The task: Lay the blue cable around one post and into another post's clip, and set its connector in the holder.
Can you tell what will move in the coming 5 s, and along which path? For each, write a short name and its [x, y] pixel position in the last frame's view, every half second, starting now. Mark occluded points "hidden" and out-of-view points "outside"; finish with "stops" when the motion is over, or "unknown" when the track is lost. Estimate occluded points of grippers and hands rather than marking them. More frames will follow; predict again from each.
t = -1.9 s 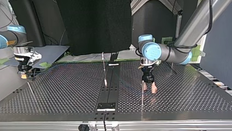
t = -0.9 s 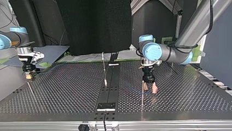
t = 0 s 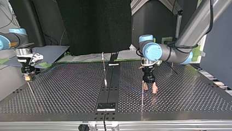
robot's left gripper: [149, 86] [149, 86] [149, 86] [149, 86] [149, 86] [149, 86] [149, 86] [148, 85] [144, 84] [143, 80] [143, 78]

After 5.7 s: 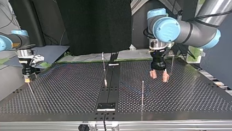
robot's left gripper: [159, 74] [167, 80] [158, 74] [154, 67] [146, 67] [142, 67] [142, 67] [149, 67] [154, 67] [154, 67] [151, 68]

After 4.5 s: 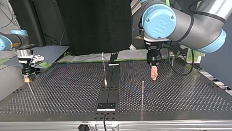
robot's left gripper: [154, 67] [151, 68] [146, 64] [142, 59] [138, 53] [138, 47] [139, 41] [139, 35] [139, 35] [139, 38] [139, 42]

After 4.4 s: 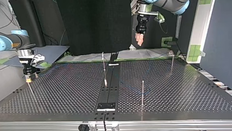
robot's left gripper: [139, 38] [139, 41] [139, 43] [140, 43] [140, 43] [141, 43] stops
robot's right gripper: [32, 78] [32, 78] [32, 78] [32, 78] [32, 78] [35, 78] [37, 78] [40, 77] [42, 75] [42, 75] [44, 73]

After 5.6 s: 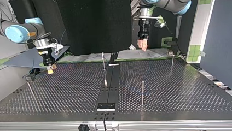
robot's left gripper: [142, 44] [142, 40] [142, 34] [142, 33] [143, 33] stops
robot's right gripper: [52, 69] [65, 65] [76, 57] [86, 52] [95, 49] [105, 42] [114, 36] [118, 28] [110, 28] [103, 30] [106, 29]

